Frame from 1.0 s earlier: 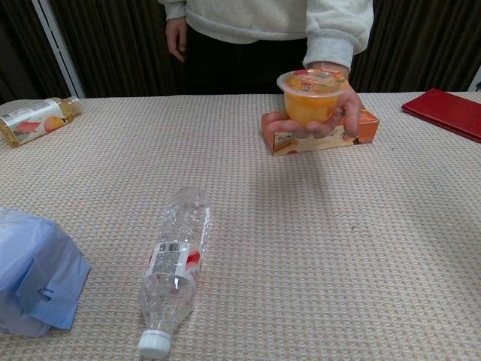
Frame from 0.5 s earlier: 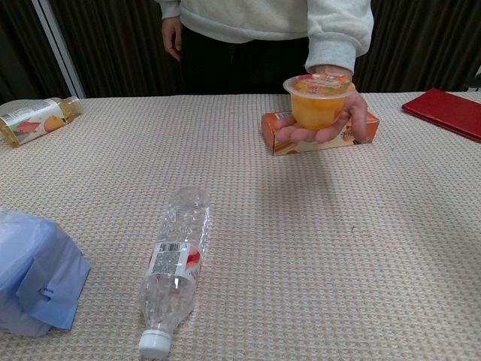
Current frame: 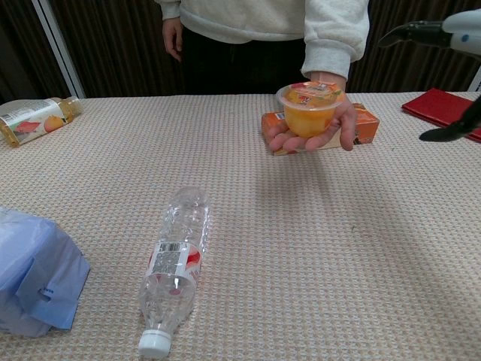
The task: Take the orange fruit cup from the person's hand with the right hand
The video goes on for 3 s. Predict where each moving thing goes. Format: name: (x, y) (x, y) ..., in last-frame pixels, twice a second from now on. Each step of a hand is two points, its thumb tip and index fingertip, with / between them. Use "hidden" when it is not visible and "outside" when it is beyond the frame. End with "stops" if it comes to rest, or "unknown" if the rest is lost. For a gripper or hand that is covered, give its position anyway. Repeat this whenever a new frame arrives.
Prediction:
orange fruit cup: (310, 109) (304, 114) (301, 117) (295, 114) (321, 106) (399, 97) (455, 155)
human hand on the right: (347, 149)/(307, 148) (341, 154)/(302, 153) (337, 158)/(296, 158) (334, 160)/(291, 161) (334, 161)/(287, 167) (338, 161)/(290, 172) (342, 160)/(293, 174)
right robot hand: (420, 138)/(380, 44) (313, 113)/(285, 57) (302, 127)/(278, 78) (297, 132)/(276, 88) (319, 125)/(299, 83) (395, 119)/(368, 73) (457, 181)/(423, 128)

